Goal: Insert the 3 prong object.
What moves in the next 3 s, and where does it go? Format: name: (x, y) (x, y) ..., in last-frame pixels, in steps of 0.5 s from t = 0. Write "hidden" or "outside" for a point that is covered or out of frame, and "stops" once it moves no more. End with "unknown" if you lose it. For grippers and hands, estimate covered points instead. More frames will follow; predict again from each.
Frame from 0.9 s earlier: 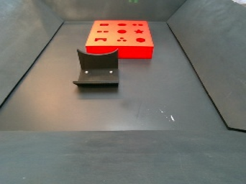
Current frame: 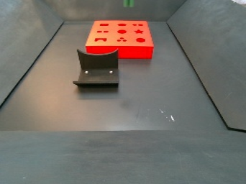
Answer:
green three-prong peg: (129, 3) (123, 6) (118, 10) (117, 13) (119, 15) (121, 17) (121, 19)

